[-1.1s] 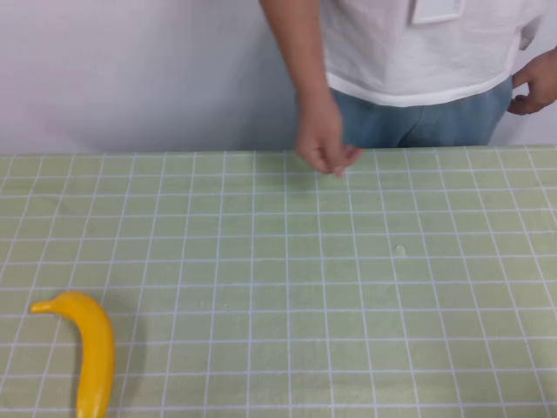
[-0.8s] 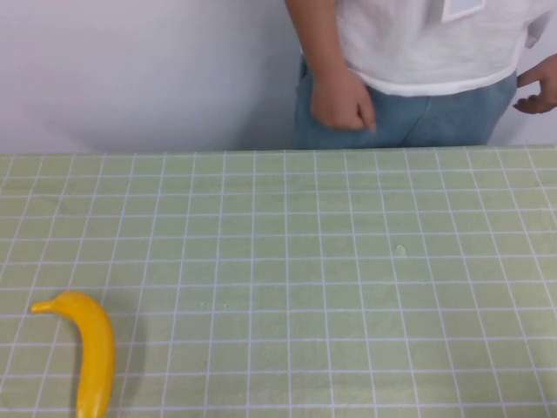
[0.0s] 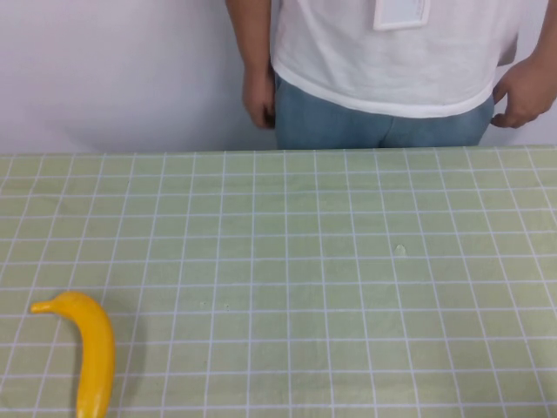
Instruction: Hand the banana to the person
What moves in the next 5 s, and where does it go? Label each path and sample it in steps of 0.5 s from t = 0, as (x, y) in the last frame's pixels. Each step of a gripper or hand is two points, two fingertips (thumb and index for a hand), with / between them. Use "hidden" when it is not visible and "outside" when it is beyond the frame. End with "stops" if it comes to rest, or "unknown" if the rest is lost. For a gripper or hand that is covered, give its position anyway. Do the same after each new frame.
yellow banana: (92, 354) (92, 354) (92, 354) (92, 354) (92, 354) (92, 354) (92, 354) (87, 322) (119, 227) (180, 122) (323, 172)
hand on the left: (271, 120)/(265, 127) (274, 146)/(263, 150) (260, 111)/(256, 132) (262, 87)/(252, 86) (269, 129)/(265, 136) (270, 125)/(266, 132) (271, 126)/(268, 134) (272, 126)/(269, 134) (265, 157)/(284, 182) (252, 207)/(310, 261) (262, 210)/(323, 270)
hand on the right: (493, 100)/(492, 122) (491, 90)/(488, 111) (480, 89)/(478, 106) (478, 82)/(476, 98) (473, 94)/(470, 108) (478, 91)/(476, 103) (478, 91)/(477, 103) (480, 91)/(477, 102) (482, 88)/(480, 99) (486, 84)/(485, 94) (486, 84)/(484, 94)
robot's left gripper: outside outside outside outside (5, 347)/(42, 338) (36, 369)/(97, 356) (76, 390)/(133, 385) (85, 387)/(110, 388) (63, 226)/(87, 237) (155, 159)/(171, 179) (279, 200)/(288, 224)

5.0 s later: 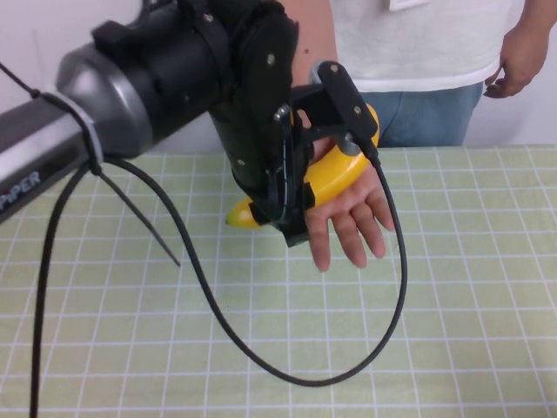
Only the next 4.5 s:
yellow banana: (323, 172) (315, 166) (320, 165) (322, 165) (324, 165) (322, 166) (315, 165) stops
hand on the left: (262, 210)/(323, 270) (263, 194)/(309, 176) (258, 185)/(317, 181) (283, 180)/(320, 179) (309, 176)/(324, 176) (309, 178)/(323, 177) (301, 178)/(314, 177) stops
robot's left gripper: (279, 200)/(288, 224) (262, 187)/(283, 229) (190, 102)/(199, 114) (19, 327)/(20, 327) (0, 363)/(0, 363) outside outside outside outside unknown

